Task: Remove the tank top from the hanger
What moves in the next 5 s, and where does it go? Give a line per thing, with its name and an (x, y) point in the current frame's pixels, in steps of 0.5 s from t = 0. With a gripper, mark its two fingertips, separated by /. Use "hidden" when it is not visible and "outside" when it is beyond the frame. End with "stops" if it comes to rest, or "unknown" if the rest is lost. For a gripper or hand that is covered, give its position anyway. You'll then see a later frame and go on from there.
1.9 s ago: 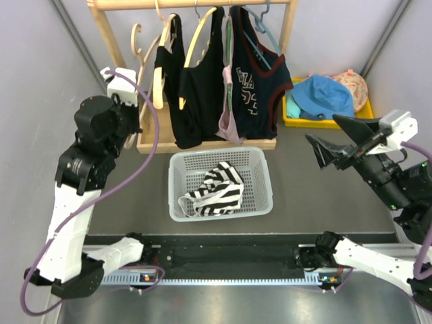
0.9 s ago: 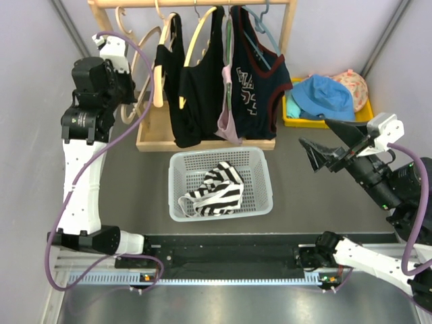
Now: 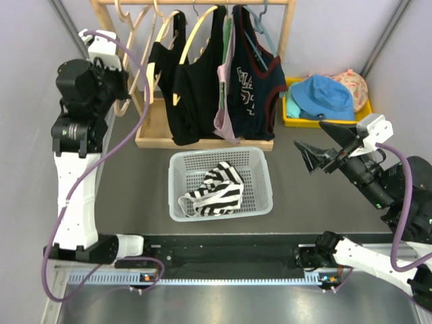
thin peach hanger: (132, 55) (140, 47) (138, 43) (138, 47) (138, 49) (138, 51) hidden hidden (140, 53) stops
wide cream hanger: (161, 49) (163, 49) (163, 49) (162, 49) (162, 49) (162, 49) (161, 49) (165, 49) (170, 47) (168, 48) (164, 49)
robot's left gripper: (124, 72)/(126, 73) (133, 64)/(135, 65) (130, 61)/(131, 61) (120, 67)/(146, 72) (109, 48)/(136, 54) (157, 41)/(179, 48) (155, 35)/(178, 42) (153, 43)/(176, 49) (163, 53)/(168, 55) (159, 43)/(164, 45) (150, 42)/(155, 44)
robot's right gripper: (294, 139)/(316, 122) (298, 139)/(320, 123) (298, 141)/(319, 125) (297, 142)/(318, 127) (296, 143)/(317, 127) (294, 143)/(315, 128) (293, 143)/(314, 128) (291, 144)/(312, 129) stops

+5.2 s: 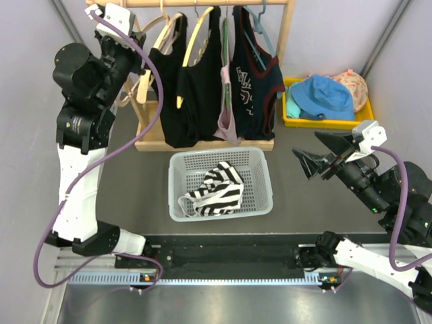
thin peach hanger: (139, 56) (137, 56) (140, 57) (142, 57) (143, 57) (142, 57) (139, 57) (136, 55) (134, 53) (133, 51) (134, 48)
wide cream hanger: (161, 50) (174, 49) (172, 50) (169, 51) (169, 51) (170, 49) (172, 49) (171, 45) (172, 42) (173, 41) (175, 42)
black tank top: (173, 89) (182, 88) (181, 88) (180, 89) (180, 89) (180, 88) (181, 88) (181, 84) stops
robot's left gripper: (144, 34)/(144, 34) (160, 35)/(175, 42) (158, 36)/(178, 42) (161, 44)/(180, 48) (156, 51)/(174, 55) (164, 62)/(169, 64) (164, 61)/(169, 63) (161, 56)/(166, 57) (161, 52)/(166, 53) (161, 48)/(167, 50) (158, 42)/(177, 49)

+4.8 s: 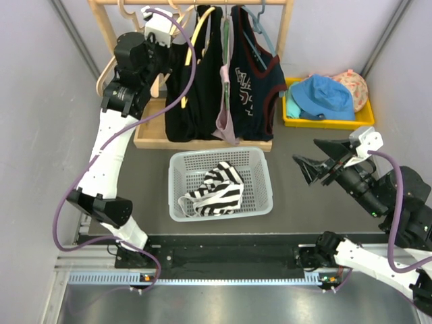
wide cream hanger: (175, 40) (175, 44) (176, 45) (178, 45) (180, 44) (176, 44) (175, 41) (174, 41) (171, 39) (166, 38) (156, 39)
black tank top: (184, 80) (182, 82) (183, 82) (184, 82) (185, 82) (184, 81) (184, 80) (183, 79) (179, 76) (174, 72) (165, 73)
robot's left gripper: (163, 46)/(168, 48) (158, 44)/(182, 54) (156, 57)/(176, 67) (160, 67)/(166, 70) (162, 67)/(168, 69) (158, 62)/(163, 65) (156, 56)/(162, 58) (155, 54)/(161, 56) (150, 49)/(156, 51) (139, 55)/(146, 57) (122, 68)/(130, 70)
robot's right gripper: (293, 153)/(311, 140) (292, 155)/(310, 141) (294, 154)/(312, 141) (294, 154)/(313, 141) (294, 155)/(313, 142) (294, 155)/(312, 142) (292, 156)/(310, 143) (292, 157)/(310, 144) (291, 158)/(309, 145) (283, 150)/(301, 139) (279, 148)/(298, 137)

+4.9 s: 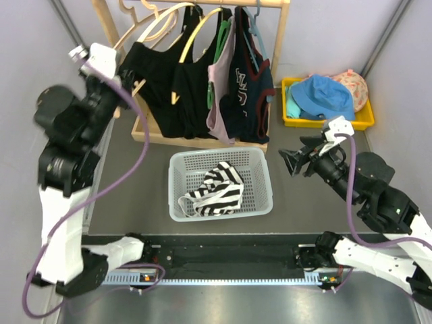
thin peach hanger: (136, 49) (138, 47) (137, 48) (137, 48) hidden (142, 59) (142, 60) (143, 58) stops
wide cream hanger: (158, 40) (139, 35) (114, 28) (91, 21) (85, 16) (161, 49) (197, 112) (206, 120) stops
black tank top: (165, 72) (161, 80) (152, 79) (150, 81) (158, 84) (184, 100) (205, 149) (211, 156) stops
wooden clothes rack: (196, 75) (196, 75) (196, 75) (196, 75) (201, 77) (203, 80) stops
black top with yellow hanger: (198, 78) (206, 78) (207, 78) (210, 78) (217, 78) hidden (212, 82) stops
robot's left gripper: (124, 65)/(132, 68) (92, 75)/(101, 79) (64, 67)/(76, 71) (33, 65)/(46, 70) (27, 63)/(41, 67) (109, 86)/(118, 92) (150, 140)/(155, 146) (155, 134)/(160, 140) stops
robot's right gripper: (279, 148)/(298, 138) (301, 117)/(322, 118) (270, 108)/(287, 108) (263, 87)/(272, 87) (271, 83)/(276, 83) (279, 97)/(301, 98) (304, 98)/(327, 97) (286, 138)/(297, 129) (263, 133)/(270, 128) (257, 120)/(263, 115) (255, 126)/(263, 119)

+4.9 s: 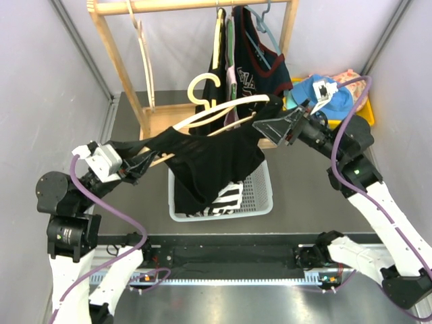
wide cream hanger: (207, 122) (207, 122) (207, 122) (208, 122) (209, 122) (210, 122) (214, 117) (220, 131) (226, 146) (231, 161) (240, 155)
black tank top: (212, 157) (212, 157) (213, 157) (218, 153) (221, 155) (216, 164) (206, 172) (208, 177) (210, 183) (210, 185) (211, 181)
robot's left gripper: (157, 137)/(162, 142) (157, 137)/(162, 142) (157, 137)/(162, 142) (157, 136)/(162, 142) (157, 136)/(162, 142) (158, 136)/(163, 142) (161, 130)/(166, 136) (164, 131)/(168, 137) (177, 148)/(180, 154) (180, 155)/(183, 162) (172, 136)/(185, 169)
robot's right gripper: (254, 124)/(262, 117) (256, 129)/(263, 124) (260, 132)/(261, 132) (296, 107)/(296, 107) (303, 109)/(303, 109) (282, 138)/(282, 138) (234, 164)/(235, 163) (246, 139)/(266, 126) (262, 153)/(278, 123) (250, 161)/(252, 152) (259, 159)/(259, 157)

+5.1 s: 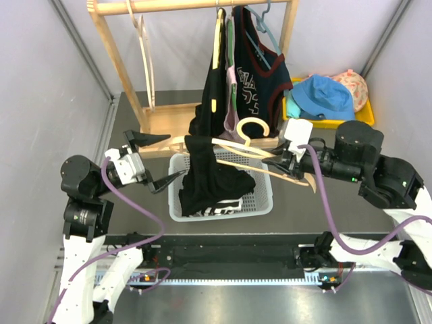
wide cream hanger: (242, 154) (243, 148) (229, 143) (227, 143) (256, 159) (278, 151) (275, 140) (266, 141) (244, 163) (238, 174) (234, 178)
black tank top: (211, 180) (212, 176) (210, 176) (210, 175) (203, 172) (206, 176) (209, 186) (209, 186) (207, 190) stops
robot's left gripper: (171, 135)/(185, 167) (174, 153)/(188, 181) (188, 145)/(197, 169) (192, 148)/(192, 148) (167, 116)/(167, 116) (196, 140)/(196, 141) (193, 174)/(203, 192) (180, 160)/(194, 183) (166, 141)/(180, 174) (169, 160)/(179, 194) (178, 169)/(182, 200)
robot's right gripper: (262, 158)/(263, 156) (263, 152)/(264, 150) (247, 149)/(248, 147) (245, 149)/(246, 147) (281, 166)/(282, 164) (309, 165)/(310, 163) (301, 153)/(302, 151) (290, 152)/(291, 150) (261, 172)/(262, 170) (257, 179)/(257, 177) (254, 177)/(254, 175)

